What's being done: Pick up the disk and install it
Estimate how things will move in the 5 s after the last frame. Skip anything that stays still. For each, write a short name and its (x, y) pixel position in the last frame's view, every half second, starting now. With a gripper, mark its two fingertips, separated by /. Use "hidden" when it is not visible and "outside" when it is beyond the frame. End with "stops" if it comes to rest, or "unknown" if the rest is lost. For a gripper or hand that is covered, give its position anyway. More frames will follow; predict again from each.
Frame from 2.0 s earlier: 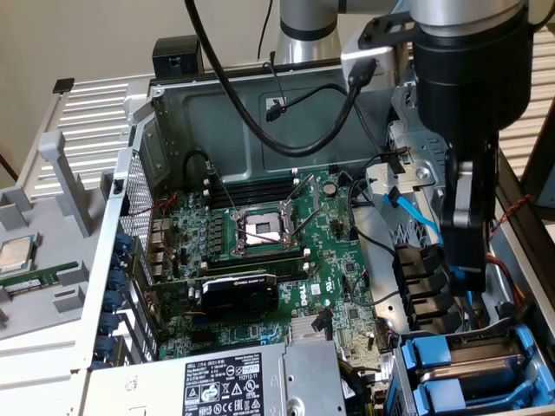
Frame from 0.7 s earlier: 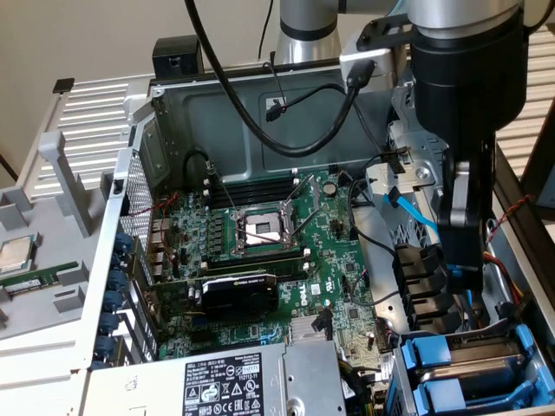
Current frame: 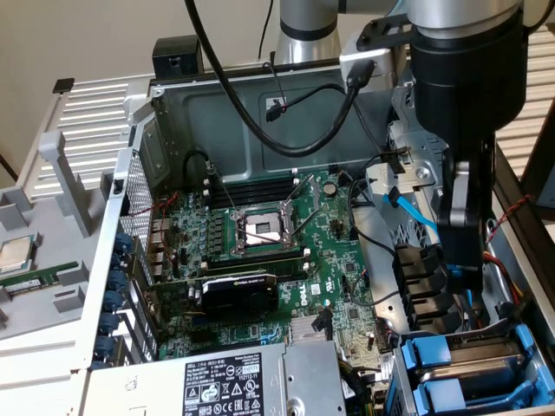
black two-finger gripper: (468, 289)/(467, 278) (468, 292)/(465, 269) (468, 294)/(464, 262) (472, 282)/(467, 250) (480, 265)/(474, 234) (493, 246)/(485, 213) (503, 241)/(494, 207) (512, 240)/(503, 204) (521, 239)/(512, 202) stops

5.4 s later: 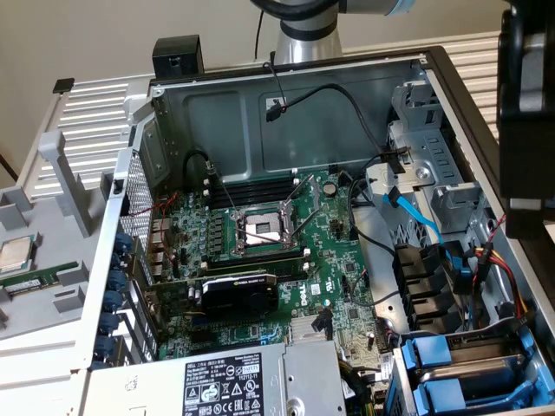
black two-finger gripper: (525, 238)/(515, 201) (527, 236)/(517, 199) (529, 240)/(519, 202) (531, 256)/(520, 212) (532, 271)/(521, 222) (534, 287)/(522, 231) (536, 302)/(523, 241) (537, 299)/(519, 236) (538, 295)/(516, 231) (535, 290)/(510, 229) (530, 290)/(502, 229)

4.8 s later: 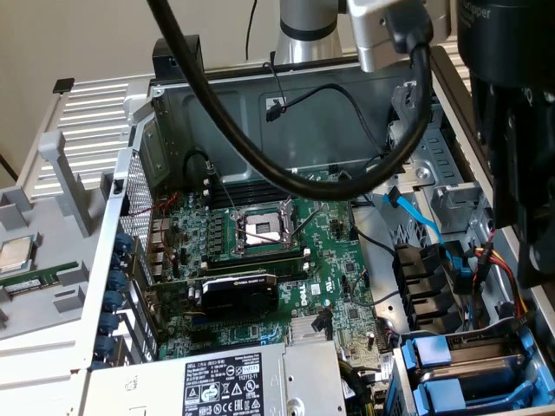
black two-finger gripper: (533, 288)/(506, 227) (524, 294)/(497, 233) (518, 300)/(492, 239) (517, 308)/(490, 246) (515, 316)/(489, 253) (528, 331)/(499, 262) (536, 338)/(507, 267) (542, 341)/(511, 271) (546, 342)/(519, 273) (550, 343)/(529, 274) (553, 344)/(539, 276)

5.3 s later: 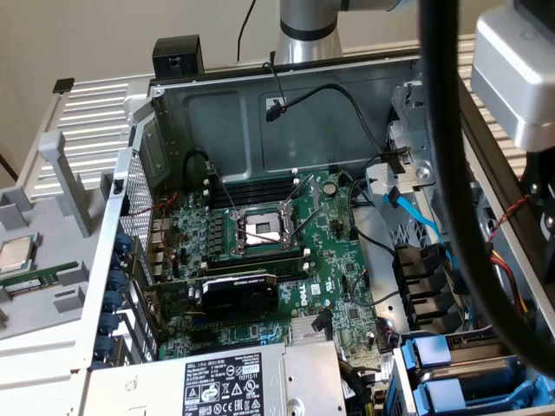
black two-finger gripper: (553, 344)/(545, 277) (553, 334)/(538, 269) (553, 322)/(529, 262) (553, 314)/(522, 259) (553, 313)/(519, 259) (553, 316)/(517, 262) (553, 320)/(516, 264) (553, 323)/(514, 267) (553, 323)/(513, 267) (553, 334)/(512, 276) (553, 342)/(511, 282)

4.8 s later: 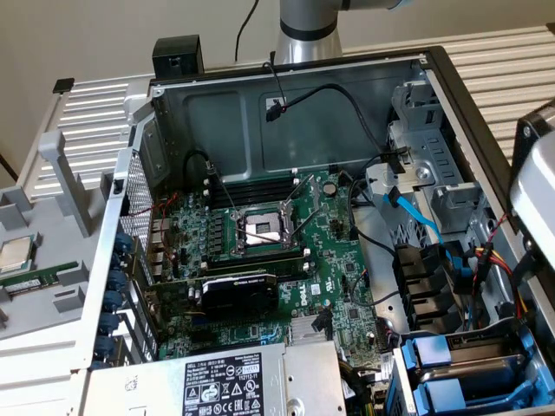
black two-finger gripper: (553, 340)/(512, 281) (553, 345)/(511, 285) (551, 350)/(510, 289) (549, 355)/(509, 293) (547, 360)/(508, 297) (545, 361)/(506, 297) stops

